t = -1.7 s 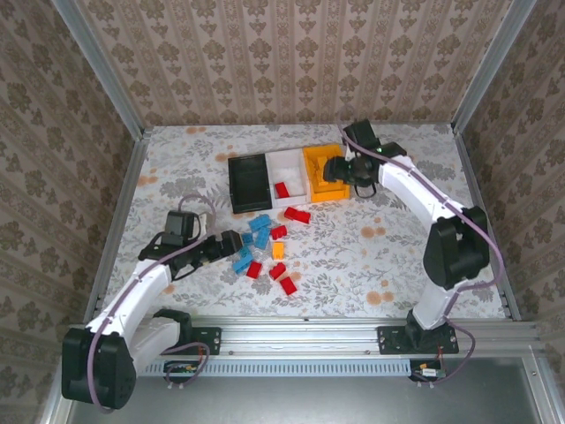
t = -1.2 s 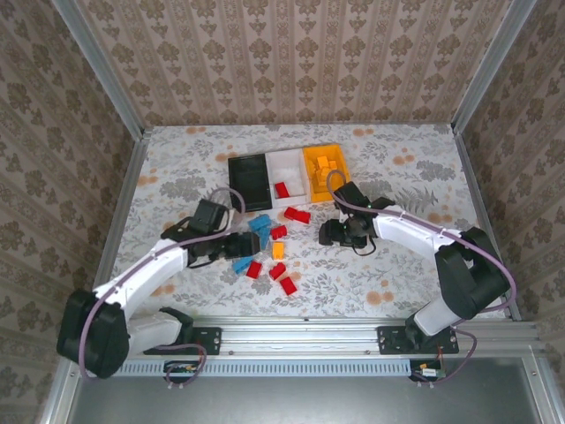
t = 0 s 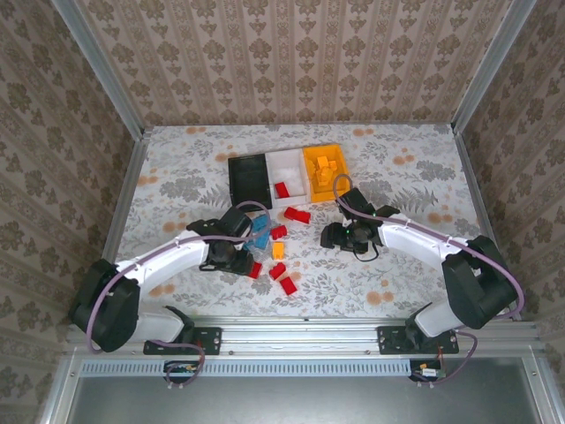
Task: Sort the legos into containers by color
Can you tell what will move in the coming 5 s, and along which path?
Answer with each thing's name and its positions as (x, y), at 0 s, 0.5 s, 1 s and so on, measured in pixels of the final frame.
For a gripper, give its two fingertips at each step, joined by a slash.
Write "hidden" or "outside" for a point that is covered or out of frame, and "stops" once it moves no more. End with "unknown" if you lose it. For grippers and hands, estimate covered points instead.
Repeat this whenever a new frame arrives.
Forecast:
robot's left gripper: (233, 266)/(246, 269) (231, 266)/(246, 269) (232, 268)/(247, 271) (233, 268)/(242, 270) (238, 255)/(247, 257) (242, 206)/(251, 208) (237, 199)/(249, 201) (231, 196)/(248, 198) (215, 224)/(235, 223) (212, 228)/(234, 226) (210, 228)/(239, 227)
robot's right gripper: (325, 243)/(344, 246) (324, 244)/(343, 247) (324, 244)/(342, 247) (324, 244)/(342, 248) (323, 244)/(342, 248) (325, 247)/(343, 251) (320, 256)/(339, 258) (288, 272)/(311, 266) (281, 290)/(301, 278) (290, 285)/(299, 279) (314, 233)/(324, 231)

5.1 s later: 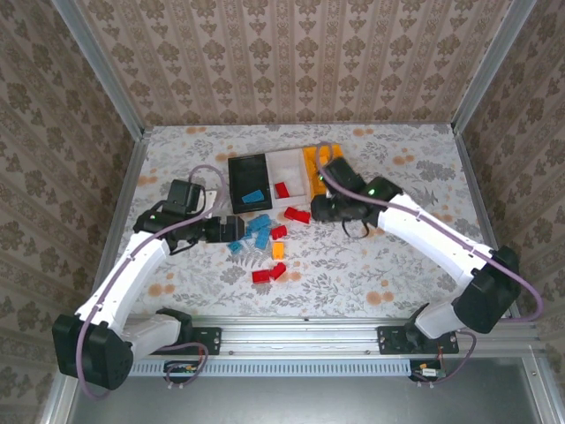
red lego brick: (260, 276) (260, 276) (260, 276) hidden hidden hidden hidden hidden hidden (292, 176) (293, 172)
red lego brick: hidden (290, 172) (286, 186) stops
robot's left gripper: (212, 231)/(240, 230) (232, 252)/(260, 257) (240, 266)/(268, 273) (249, 270)/(271, 278) (251, 274)/(267, 283) (254, 274)/(268, 280) (248, 234)/(262, 237) (272, 179)/(285, 182) (279, 173)/(293, 177) (277, 172)/(295, 177) (244, 182)/(264, 186)
robot's right gripper: (317, 212)/(327, 211) (285, 170)/(294, 170) (279, 188)/(295, 187) (287, 186)/(304, 187) (305, 207)/(322, 209) (307, 210)/(324, 213) (315, 220)/(333, 223) (330, 243)/(347, 246) (332, 248)/(350, 251) (330, 249)/(348, 252) (283, 260)/(307, 254)

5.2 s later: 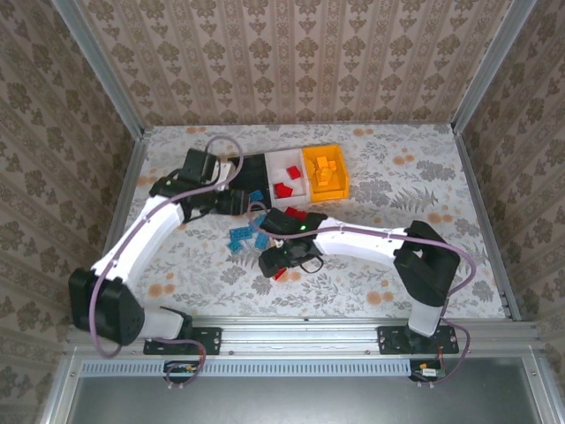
red lego brick: (277, 271) (277, 271) (277, 271) (277, 271) hidden hidden hidden hidden hidden (293, 186) (293, 186)
robot's left gripper: (223, 203)/(244, 204) (212, 237)/(233, 235) (210, 235)/(232, 233) (210, 235)/(232, 232) (210, 235)/(232, 232) (209, 236)/(232, 233) stops
robot's right gripper: (269, 268)/(294, 257) (270, 274)/(291, 262) (268, 275)/(287, 263) (271, 274)/(287, 265) (278, 270)/(291, 262) (293, 205)/(308, 202) (280, 171)/(294, 170) (277, 168)/(298, 166) (288, 178)/(311, 175) (307, 213)/(331, 206) (303, 217)/(327, 211)

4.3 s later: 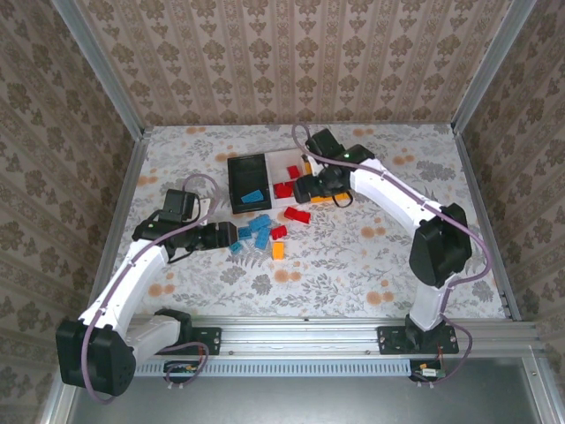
red lego brick: (303, 216) (303, 216) (303, 216) (303, 216) (303, 216) (304, 219) (309, 225) (317, 232) (322, 237) (322, 237) hidden
robot's right gripper: (301, 195)/(326, 189) (305, 216)/(329, 210) (302, 218)/(326, 212) (298, 220)/(320, 214) (293, 218)/(312, 213) (295, 215)/(305, 213) (310, 229)/(322, 227) (309, 233)/(328, 229) (315, 239)/(327, 235) (317, 230)/(325, 228) (290, 170)/(300, 169)

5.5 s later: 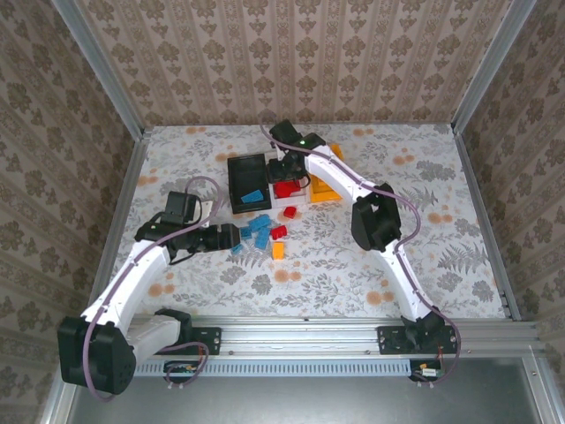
yellow lego brick: (278, 250) (278, 250) (278, 250) (278, 250) hidden hidden hidden hidden (321, 182) stops
robot's left gripper: (215, 241)/(237, 238) (236, 254)/(264, 259) (264, 254)/(288, 260) (273, 250)/(290, 255) (278, 251)/(287, 255) (295, 188)/(304, 190) (313, 164)/(321, 167) (313, 161)/(326, 167) (302, 163)/(319, 170) (239, 193)/(263, 198) (200, 215)/(228, 215)
robot's right gripper: (274, 177)/(287, 175) (286, 180)/(306, 178) (319, 213)/(340, 212) (334, 222)/(354, 223) (340, 220)/(360, 221) (355, 237)/(374, 241) (360, 252)/(379, 258) (359, 253)/(378, 259) (350, 255)/(370, 261) (287, 244)/(310, 240) (270, 235)/(292, 230)

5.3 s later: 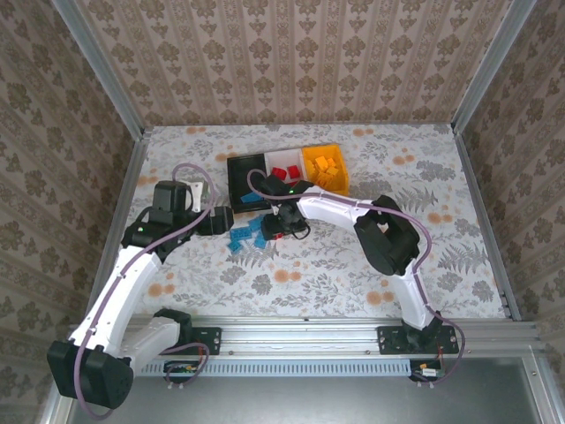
red lego brick: (279, 231) (280, 231) hidden hidden hidden (279, 171) stops
robot's left gripper: (201, 216)/(229, 215) (201, 216)/(229, 215) (203, 218)/(231, 216) (202, 244)/(231, 238) (202, 261)/(230, 251) (214, 255)/(237, 248) (215, 254)/(236, 250) (216, 251)/(236, 250) (230, 220)/(247, 220) (230, 223)/(247, 223) (236, 226)/(245, 227)
robot's right gripper: (271, 235)/(290, 230) (277, 231)/(290, 228) (282, 197)/(295, 196) (278, 162)/(291, 161) (273, 162)/(291, 162) (290, 183)/(309, 183) (308, 211)/(328, 212) (307, 213)/(326, 215) (305, 214)/(324, 216) (303, 216)/(322, 217) (301, 217)/(320, 218)

